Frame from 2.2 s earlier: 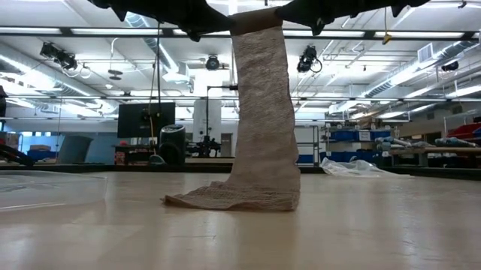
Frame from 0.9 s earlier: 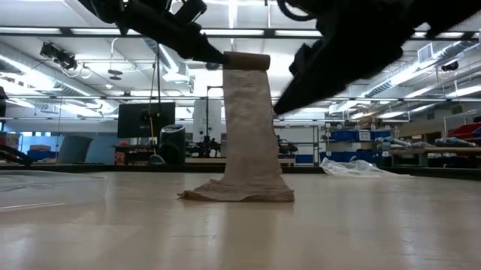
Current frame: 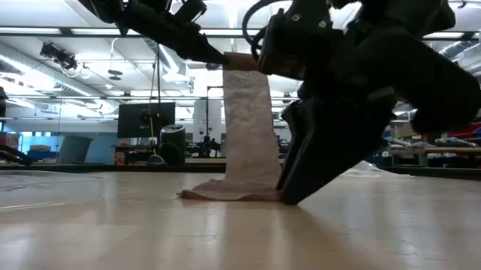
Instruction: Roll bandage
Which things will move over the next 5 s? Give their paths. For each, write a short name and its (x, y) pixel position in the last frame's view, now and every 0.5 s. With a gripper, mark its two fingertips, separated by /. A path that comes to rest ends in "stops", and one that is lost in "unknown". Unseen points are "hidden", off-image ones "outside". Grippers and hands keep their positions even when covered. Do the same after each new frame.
tan elastic bandage: (247, 134) (235, 141) (219, 59) (237, 56) (234, 59) (230, 56) (232, 47) (228, 39) (210, 22) hidden hidden
robot's left gripper: (227, 61)/(227, 61) (226, 63)/(226, 63) (224, 67)/(224, 67) (219, 86)/(219, 86) (211, 100)/(211, 100) (206, 98)/(206, 98) (204, 78)/(204, 78) (196, 67)/(196, 67) (178, 43)/(178, 43) (181, 8)/(181, 8) outside
robot's right gripper: (286, 205)/(281, 200) (274, 142)/(274, 142) outside outside outside outside outside outside outside outside outside

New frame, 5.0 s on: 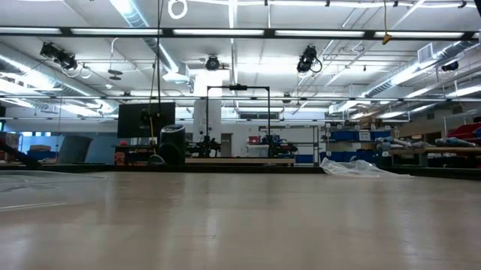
tan elastic bandage: hidden (262, 8) (252, 32) (153, 66) (95, 88) (129, 81) (181, 69) (226, 56) (237, 49) (232, 63) (240, 63)
robot's right gripper: outside (265, 22)/(265, 22) (269, 67)/(269, 67) (262, 71)/(264, 70) (267, 43)/(271, 44) (285, 43)/(289, 48) (283, 7)/(282, 22) (292, 11)/(291, 33) (278, 17)/(278, 47) (258, 28)/(262, 56) (248, 59)/(256, 77)

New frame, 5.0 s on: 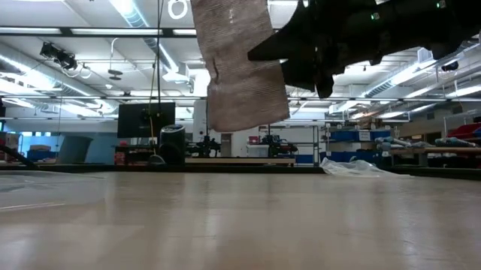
tan elastic bandage: (240, 63) (247, 65) (251, 66) hidden hidden hidden hidden (180, 18) (201, 38) (189, 24) (183, 2)
robot's left gripper: outside outside outside outside outside outside outside (153, 32)/(152, 32) (169, 63)/(169, 63) (169, 41)/(169, 41) outside
robot's right gripper: (248, 59)/(256, 77) (252, 93)/(252, 93) (267, 116)/(267, 116) (253, 53)/(253, 53) outside outside outside outside outside outside outside

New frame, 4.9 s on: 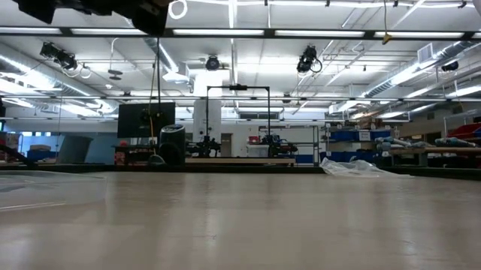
tan elastic bandage: (163, 2) (263, 2) (212, 7) (225, 28) (238, 48) (233, 45) (223, 36) (218, 34) (221, 41) (223, 48) (197, 73)
robot's left gripper: outside outside outside (188, 49)/(188, 49) (206, 78)/(206, 78) (212, 69)/(212, 69) (198, 55)/(198, 55) (193, 35)/(193, 35) (174, 9)/(174, 9) (166, 1)/(166, 1) outside
robot's right gripper: outside (251, 5)/(251, 5) outside outside outside outside outside outside outside (248, 58)/(248, 58) (260, 51)/(267, 55)

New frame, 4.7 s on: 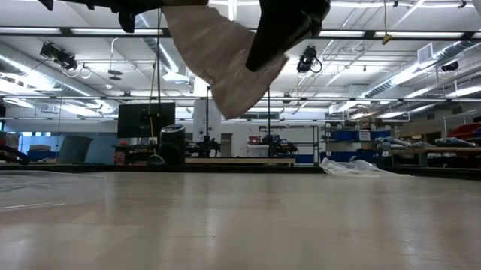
tan elastic bandage: (224, 51) (179, 87) (174, 84) (185, 86) (188, 85) (199, 84) (208, 88) (213, 90) (213, 90) (205, 84) (198, 77)
robot's right gripper: (251, 70)/(253, 71) (262, 8)/(271, 16) outside outside outside outside outside outside outside outside outside

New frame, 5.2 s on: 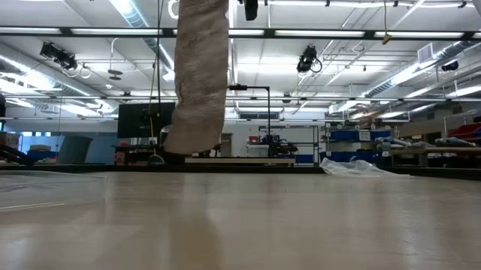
tan elastic bandage: (199, 75) (207, 73) (210, 70) (219, 73) (214, 70) (236, 68) (236, 78) (227, 85) (228, 79) (233, 73) (233, 71)
robot's right gripper: outside outside outside outside outside/(214, 1) outside outside outside (259, 35)/(264, 55) (259, 79)/(268, 96) (255, 93)/(260, 104)

